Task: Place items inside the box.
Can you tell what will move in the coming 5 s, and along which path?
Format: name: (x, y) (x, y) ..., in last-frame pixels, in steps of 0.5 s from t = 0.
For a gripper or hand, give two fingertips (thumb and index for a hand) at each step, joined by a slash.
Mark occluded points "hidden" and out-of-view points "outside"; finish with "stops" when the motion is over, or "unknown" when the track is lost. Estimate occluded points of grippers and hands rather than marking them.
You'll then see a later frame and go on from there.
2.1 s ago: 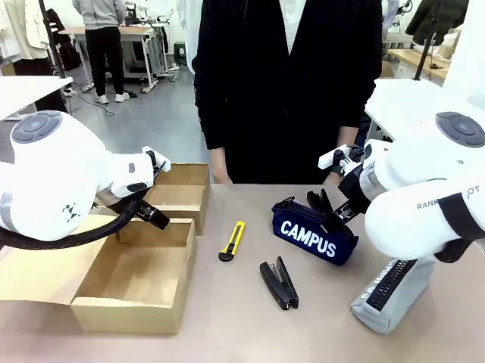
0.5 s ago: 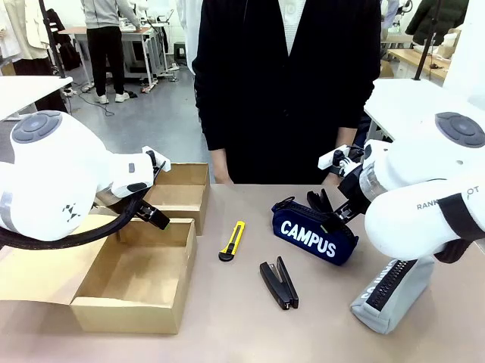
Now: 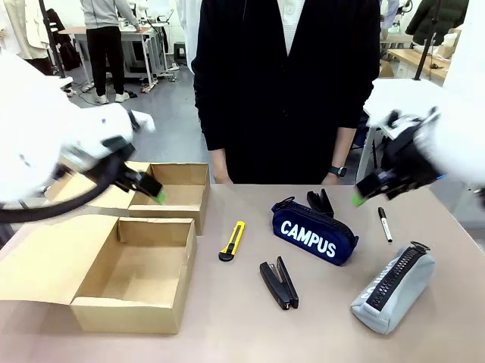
gray CAMPUS pencil case: (394, 289) (394, 289) (394, 289) (394, 289) (393, 287) (391, 284) (350, 233) (269, 156) (209, 161) (164, 180) (167, 184)
hand on the left: (231, 186)/(225, 196) (231, 186)/(225, 196) (231, 186)/(225, 196) (231, 186)/(225, 196) (231, 186)/(225, 196) (231, 184)/(224, 195) (241, 160)/(243, 167) (246, 124)/(254, 131) (204, 139)/(194, 152) (164, 166)/(150, 173) (168, 171)/(157, 177)
hand on the right: (321, 186)/(326, 197) (321, 186)/(326, 197) (321, 179)/(324, 188) (321, 172)/(322, 180) (336, 183)/(339, 193) (373, 221)/(383, 239) (362, 204)/(361, 215) (297, 134)/(279, 125) (291, 143)/(284, 138) (315, 182)/(320, 190) (318, 185)/(324, 195)
robot's left gripper: (158, 201)/(129, 190) (44, 154)/(37, 173) outside outside stops
robot's right gripper: (382, 199)/(350, 203) outside outside outside outside outside outside outside outside/(477, 187) (455, 224)/(441, 198) (428, 227)/(406, 221)

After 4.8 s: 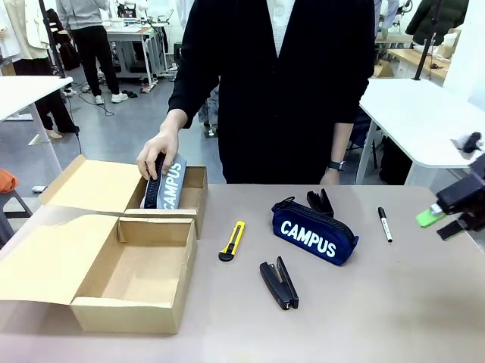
gray CAMPUS pencil case: (164, 185) (171, 183) (174, 177) (170, 190) stops
black stapler: (321, 206) (321, 206) (321, 206) (321, 206) (321, 206) (321, 206) (321, 206) (321, 206) (321, 206) (324, 204) (362, 199)
cardboard box with hinged lid: (133, 195) (141, 191) stops
hand on the left: (164, 172)/(155, 178) (173, 169)/(162, 176) (175, 162)/(164, 168) (174, 180)/(165, 182) (195, 165)/(182, 169) (214, 169)/(209, 180) (210, 169)/(205, 180) (206, 168)/(200, 180) (211, 169)/(206, 181) (237, 160)/(237, 171) (249, 205)/(239, 219)
hand on the right: (321, 185)/(326, 195) (315, 185)/(320, 195) (313, 185)/(318, 195) (312, 184)/(318, 194) (311, 184)/(317, 194) (308, 184)/(314, 194) outside outside outside outside (320, 184)/(325, 194)
robot's right gripper: (440, 236)/(419, 221) (407, 217)/(386, 220) (394, 211)/(371, 215) (353, 193)/(322, 197) (349, 199)/(319, 204) (341, 203)/(312, 204) (331, 210)/(303, 209) (335, 212)/(306, 212) (321, 212)/(315, 212) (325, 210)/(313, 210) (356, 201)/(343, 199)

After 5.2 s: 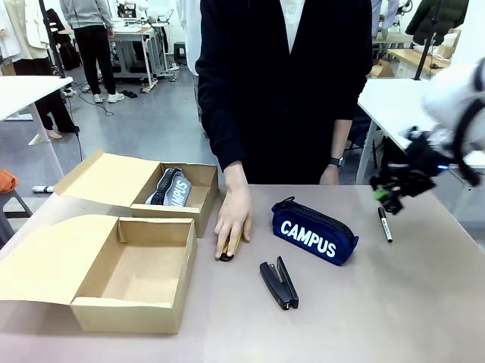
black stapler: (386, 196) (431, 205) (384, 202) (290, 195) (275, 204) (216, 222) (135, 246) (129, 252) (128, 259) (128, 286) (129, 292)
yellow utility knife: (232, 241) (223, 214) (207, 181) (193, 202) (193, 202) (193, 202) hidden hidden hidden hidden hidden
hand on the left: (247, 240)/(230, 255) (232, 208)/(222, 226) (213, 167)/(203, 181) (195, 181)/(180, 193) (219, 170)/(207, 180) (230, 180)/(224, 187) outside outside outside outside outside
robot's right gripper: (385, 201)/(373, 197) (438, 218)/(432, 209) (392, 201)/(390, 187) (278, 210)/(270, 199) (293, 209)/(286, 199) (203, 225)/(187, 217) (156, 267)/(136, 266) (136, 259)/(116, 258) (142, 262)/(107, 262) (147, 259)/(103, 257) (149, 256)/(104, 251)

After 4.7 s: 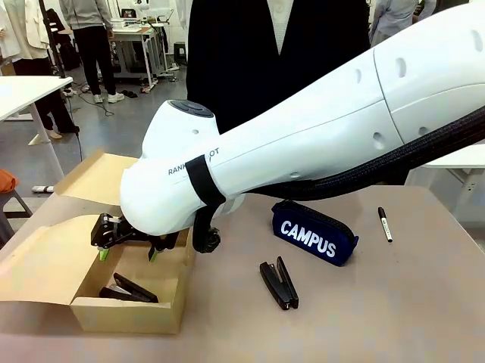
black and white marker: (385, 225) (383, 224) (381, 224) (330, 180) (251, 164) (200, 173) hidden hidden hidden hidden hidden
hand on the left: outside outside (230, 184)/(225, 193) (251, 159)/(246, 170) (223, 155)/(218, 163) (207, 168)/(202, 175) (221, 169)/(214, 180) (246, 156)/(246, 163) outside outside outside
hand on the right: outside outside (377, 222)/(390, 231) (324, 178)/(335, 184) (300, 166)/(307, 173) (306, 171)/(311, 180) (321, 184)/(326, 193) (316, 185)/(321, 194) (306, 185)/(311, 195) stops
robot's right gripper: (148, 258)/(104, 256) (147, 247)/(101, 239) (223, 200)/(194, 172) (207, 215)/(174, 192) (257, 194)/(239, 160) (398, 190)/(419, 148) (457, 239)/(483, 208) (452, 238)/(480, 207) (451, 237)/(479, 206) (451, 237)/(479, 206) (414, 231)/(423, 209)

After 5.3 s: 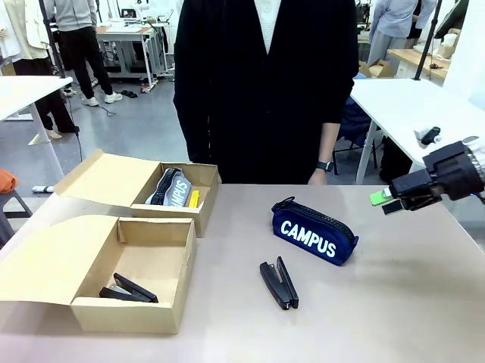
navy CAMPUS pencil case: (314, 232) (314, 232) (314, 232) (314, 232) (314, 232) (314, 232) (314, 232) (314, 232) (314, 232) (323, 232) (335, 231)
black stapler: (280, 284) (280, 284) (280, 284) (280, 273) (237, 183) (186, 180) (196, 194) (200, 195) stops
hand on the left: outside (270, 166)/(271, 181) (298, 255)/(292, 276) (294, 270)/(290, 293) (245, 181)/(233, 204) (194, 180)/(174, 188) (204, 180)/(190, 188) (244, 159)/(240, 166) outside outside outside
hand on the right: (308, 185)/(314, 195) (321, 185)/(327, 195) (326, 183)/(331, 193) (327, 183)/(332, 192) (325, 186)/(331, 195) (323, 188)/(328, 197) (321, 188)/(325, 197) outside outside outside (311, 185)/(316, 195)
robot's right gripper: (383, 212)/(371, 200) (389, 187)/(369, 187) (448, 194)/(444, 182) (453, 213)/(454, 203) (411, 213)/(409, 209) (337, 192)/(324, 201) (325, 203)/(309, 217) (318, 221)/(302, 235) (309, 233)/(306, 236) (311, 230)/(307, 233) (316, 223)/(314, 223)

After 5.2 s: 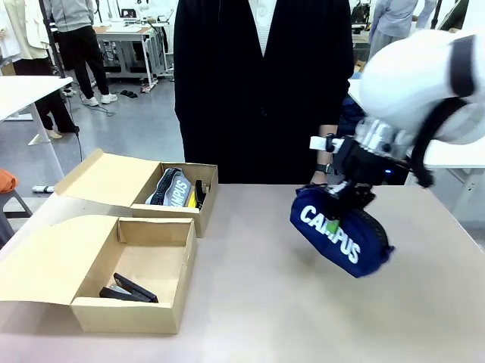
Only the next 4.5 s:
navy CAMPUS pencil case: (340, 231) (354, 241) (339, 244) (392, 280) (380, 273) (372, 268) (329, 256) (285, 235) (329, 243) (363, 253)
cardboard box with hinged lid: (143, 191) (143, 191) (143, 191) (142, 187) (161, 187) (173, 191) (174, 197) stops
hand on the left: outside outside outside (139, 151)/(129, 148) (175, 141)/(160, 142) (202, 145)/(189, 147) (212, 161)/(205, 165) (211, 156)/(205, 163) outside outside
hand on the right: (311, 185)/(316, 195) (296, 181)/(302, 188) (181, 177)/(178, 198) (107, 178)/(100, 205) (150, 171)/(147, 196) (185, 177)/(187, 196) (201, 195)/(205, 204) (223, 185)/(229, 192) (272, 181)/(278, 189) (310, 184)/(315, 194)
robot's right gripper: (330, 231)/(328, 231) (341, 241)/(339, 241) (245, 238)/(241, 236) (371, 270)/(368, 268) (363, 266)/(359, 264) (360, 263)/(357, 262) (324, 246)/(321, 244) (273, 228)/(269, 228) (371, 257)/(367, 256) (333, 241)/(330, 240)

